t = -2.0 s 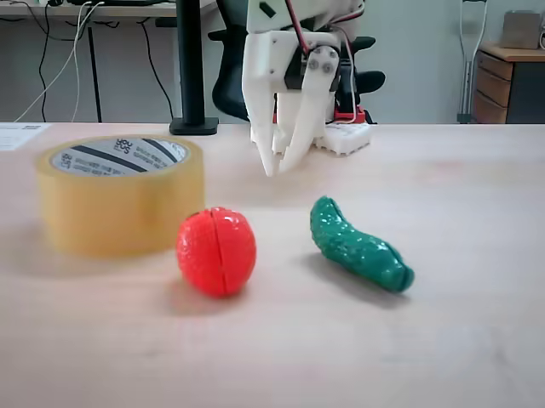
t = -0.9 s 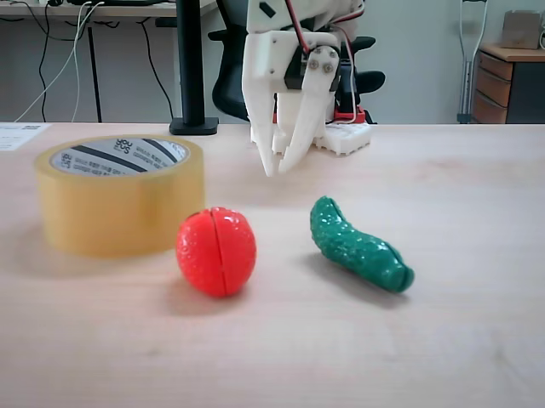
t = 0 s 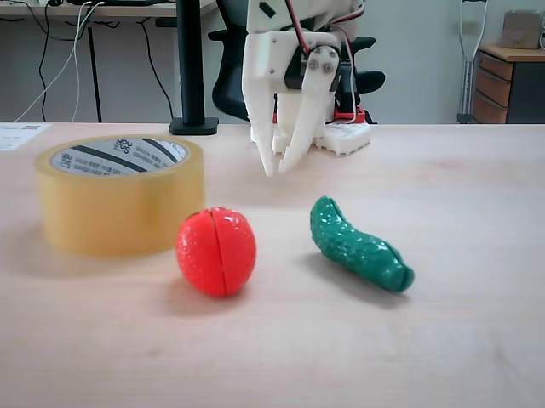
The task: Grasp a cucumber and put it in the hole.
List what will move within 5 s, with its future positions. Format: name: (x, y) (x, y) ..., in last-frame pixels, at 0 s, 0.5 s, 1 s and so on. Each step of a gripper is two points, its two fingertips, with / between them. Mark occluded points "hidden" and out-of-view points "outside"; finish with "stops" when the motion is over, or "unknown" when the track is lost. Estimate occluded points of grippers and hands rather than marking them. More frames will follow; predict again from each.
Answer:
gripper: (270, 170)/(270, 170) (270, 170)/(270, 170) (270, 169)/(270, 169) (249, 113)/(262, 114) outside (255, 45)/(324, 55) (323, 160)/(389, 167) (350, 231)/(416, 230) (329, 261)/(401, 258) (318, 274)/(383, 271) (317, 287)/(377, 283)

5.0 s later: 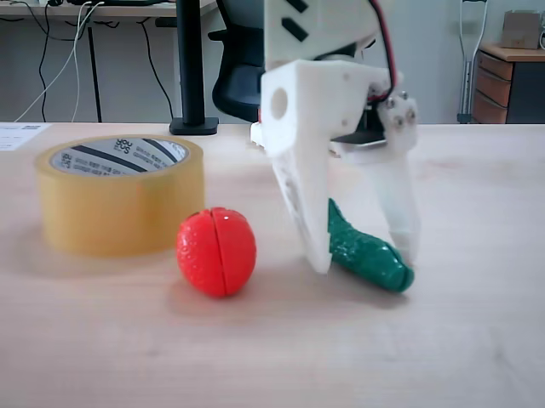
green toy cucumber: (358, 248) (358, 248) (356, 246) (343, 208) (323, 146) (302, 84) (135, 33) (56, 16) (63, 57) (86, 120) (110, 183)
gripper: (317, 287)/(377, 283) (316, 285)/(361, 282) (314, 267)/(340, 265) (317, 261)/(342, 259) (321, 215)/(348, 214) (267, 110)/(299, 114) (101, 38)/(131, 46) (43, 40)/(67, 47) (28, 22)/(124, 53) (30, 12)/(150, 51) outside

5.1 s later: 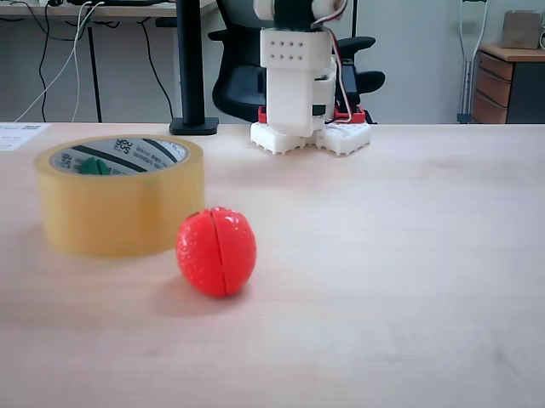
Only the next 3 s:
gripper: outside outside/(306, 9) (265, 77)/(335, 80) (269, 133)/(298, 135) (275, 168)/(277, 168) (279, 171)/(280, 171) (279, 171)/(280, 171)

